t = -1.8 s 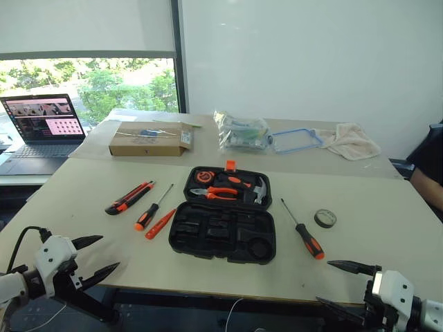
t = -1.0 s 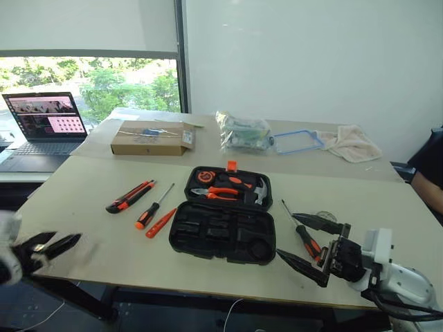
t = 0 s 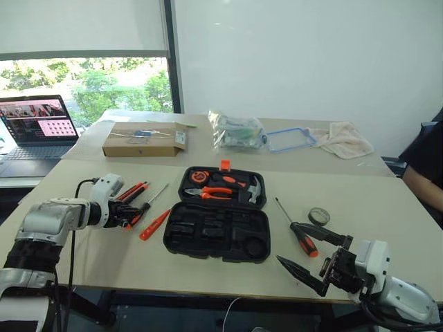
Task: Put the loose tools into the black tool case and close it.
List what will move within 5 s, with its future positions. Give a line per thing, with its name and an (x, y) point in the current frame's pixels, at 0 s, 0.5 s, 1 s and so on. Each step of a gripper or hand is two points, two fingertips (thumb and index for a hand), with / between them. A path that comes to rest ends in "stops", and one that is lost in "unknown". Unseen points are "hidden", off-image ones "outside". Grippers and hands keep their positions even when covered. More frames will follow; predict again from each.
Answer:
black tool case: (218, 215) (225, 216) (226, 215) (226, 215) (227, 215) (227, 215) (226, 215) (226, 216) (225, 216) (226, 215) (229, 215)
black and orange screwdriver: (144, 211) (204, 203) (210, 209) (214, 211) (215, 211) (215, 212) (215, 212) (215, 214) (213, 215) (214, 213) (216, 213)
black and orange screwdriver: (300, 232) (307, 234) (308, 234) (309, 234) (309, 234) (309, 234) (307, 233) (307, 234) (306, 233) (308, 232) (311, 233)
orange voltage tester pen: (154, 225) (161, 224) (162, 224) stops
orange and black utility knife: (125, 199) (131, 197) (131, 197) (132, 196) hidden (132, 196) stops
black tape roll: (319, 216) (327, 220) (328, 220) (328, 219) (328, 219) (328, 219) (326, 219) (326, 219) (326, 218) (327, 217) (330, 219)
left gripper: (141, 210)/(143, 212) (195, 200)/(197, 205) (201, 206)/(201, 210) (207, 203)/(209, 210) (212, 200)/(215, 208) (214, 211)/(213, 214) (216, 208)/(216, 211) (218, 208)/(218, 211) (186, 211)/(188, 225) (148, 218)/(154, 244) (145, 219)/(154, 249)
right gripper: (293, 223)/(276, 255) (313, 226)/(293, 258) (314, 229)/(293, 260) (314, 232)/(293, 263) (312, 233)/(291, 264) (310, 235)/(289, 265) (308, 239)/(289, 268) (307, 237)/(287, 266) (332, 248)/(310, 275) (338, 242)/(315, 262) (321, 231)/(307, 243)
human hand: outside outside outside outside outside outside outside outside (10, 164)/(18, 169) (18, 162)/(27, 168) (18, 158)/(25, 157)

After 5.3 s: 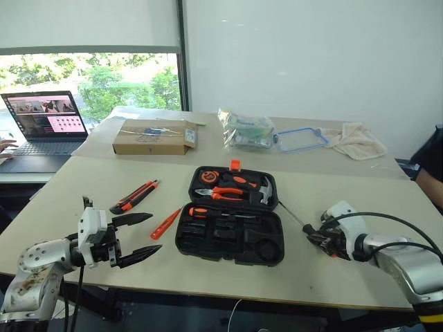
black and orange screwdriver: (217, 214) (208, 213) stops
black and orange screwdriver: (313, 234) (271, 199) (247, 213) (241, 222) stops
left gripper: (153, 215)/(163, 246) (160, 218)/(169, 248) (163, 219)/(173, 249) (163, 220)/(174, 249) (163, 219)/(174, 247) (163, 216)/(174, 244) (162, 216)/(174, 243) (162, 216)/(174, 242) (150, 219)/(164, 242) (118, 224)/(137, 242) (86, 229)/(110, 241)
right gripper: (313, 231)/(307, 237) (267, 199)/(270, 209) (245, 210)/(245, 219) (239, 217)/(239, 223) (243, 216)/(247, 230) (245, 210)/(244, 219) (240, 215)/(240, 220) (236, 219)/(237, 225) (243, 219)/(242, 230) (265, 217)/(258, 236) (286, 214)/(274, 243)

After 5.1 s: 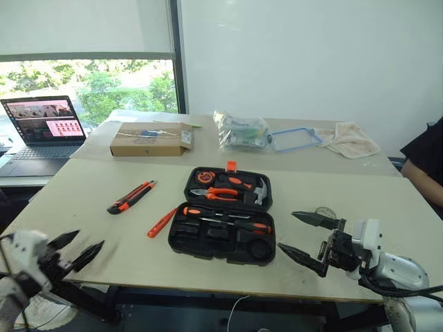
orange voltage tester pen: (161, 223) (158, 225) (154, 221) (176, 222) (205, 225) (203, 225) stops
left gripper: (80, 230)/(105, 241) (137, 216)/(157, 229) (151, 218)/(158, 225) (172, 219)/(175, 226) (197, 220)/(199, 230) (199, 217)/(200, 225) (204, 215)/(204, 220) (206, 215)/(205, 218) (202, 219)/(201, 222) (206, 216)/(205, 219) (207, 216)/(206, 219)
right gripper: (291, 213)/(278, 244) (280, 207)/(266, 241) (281, 208)/(267, 242) (284, 214)/(271, 249) (288, 220)/(275, 256) (287, 222)/(274, 258) (285, 224)/(273, 259) (284, 224)/(272, 259) (282, 223)/(270, 257) (280, 224)/(267, 258) (279, 224)/(266, 258)

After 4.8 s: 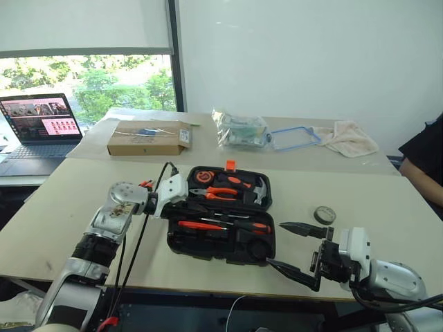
orange and black utility knife: (129, 197) (129, 197) (130, 197) (130, 197) (130, 197) (127, 199) (128, 198) (128, 197) (125, 198) (156, 191) (198, 234)
left gripper: (209, 212)/(208, 216) (204, 221)/(202, 223) (205, 221)/(204, 223) (204, 221)/(203, 223) (203, 221)/(202, 223) (195, 201)/(195, 204) (67, 227)/(94, 236) (104, 181)/(125, 190) (118, 195)/(132, 202) (155, 185)/(160, 198) (190, 227)/(189, 244)
right gripper: (279, 224)/(266, 259) (279, 224)/(267, 258) (277, 224)/(264, 257) (276, 225)/(263, 258) (275, 226)/(262, 259) (277, 225)/(264, 258) (284, 218)/(269, 250) (279, 215)/(264, 247) (280, 219)/(264, 250) (290, 222)/(276, 255) (291, 224)/(276, 258)

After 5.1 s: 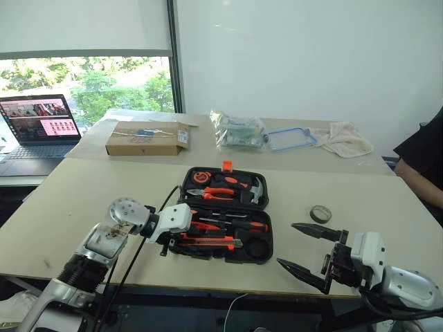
black tool case: (221, 216) (222, 216) (224, 216) (224, 218) (224, 218) (223, 219) (215, 220) (211, 221) (213, 220) (214, 220) (217, 220)
black and orange screwdriver: (208, 214) (209, 214) (211, 214) (211, 217) (210, 218) (210, 219) (202, 220) (197, 221) (198, 220) (200, 220) (202, 221)
black and orange screwdriver: (238, 224) (239, 224) (241, 225) (242, 227) (242, 227) (241, 227) (232, 227) (227, 228) (229, 228) (231, 228) (235, 229)
orange voltage tester pen: (197, 225) (198, 226) (200, 226) (200, 230) (199, 232) (199, 233) (191, 234) (187, 234) (188, 234) (190, 234) (192, 235)
orange and black utility knife: (206, 243) (205, 242) (208, 242) (212, 246) (215, 248) (216, 249) (206, 250) (197, 252) (199, 252) (201, 252) (203, 253)
black tape roll: (320, 214) (321, 215) (324, 216) (324, 216) (323, 215) (322, 215) (310, 213) (305, 212) (308, 212) (311, 212) (311, 213)
left gripper: (197, 235)/(195, 253) (199, 234)/(196, 253) (206, 230)/(201, 255) (215, 233)/(212, 251) (223, 236)/(220, 243) (226, 237)/(224, 240) (212, 238)/(210, 241) (191, 235)/(191, 242) (176, 221)/(180, 237) (161, 207)/(168, 233) (170, 205)/(175, 235)
right gripper: (291, 225)/(276, 259) (287, 226)/(272, 259) (284, 224)/(270, 257) (283, 225)/(269, 257) (284, 226)/(270, 257) (284, 227)/(270, 257) (285, 226)/(270, 257) (292, 222)/(276, 251) (312, 213)/(294, 237) (332, 203)/(311, 223) (321, 204)/(305, 218)

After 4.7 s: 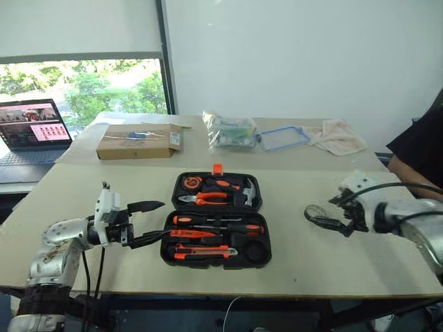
black tape roll: (315, 214) (309, 213) (303, 212) (272, 235) (261, 252) (260, 252) (260, 253) (260, 258) (258, 259) (257, 258) (257, 252)
left gripper: (165, 203)/(171, 231) (173, 207)/(177, 237) (181, 210)/(184, 243) (181, 222)/(180, 259) (174, 218)/(177, 251) (156, 201)/(162, 213) (172, 207)/(173, 212) (153, 216)/(158, 221) (173, 205)/(175, 209) (178, 200)/(178, 204) (175, 196)/(175, 200)
right gripper: (328, 201)/(307, 218) (317, 206)/(303, 218) (306, 210)/(299, 219) (275, 235)/(269, 246) (260, 242)/(257, 260) (278, 214)/(274, 222) (268, 210)/(266, 213) (277, 214)/(273, 220) (262, 205)/(261, 210) (256, 200)/(254, 205) (257, 195)/(256, 199)

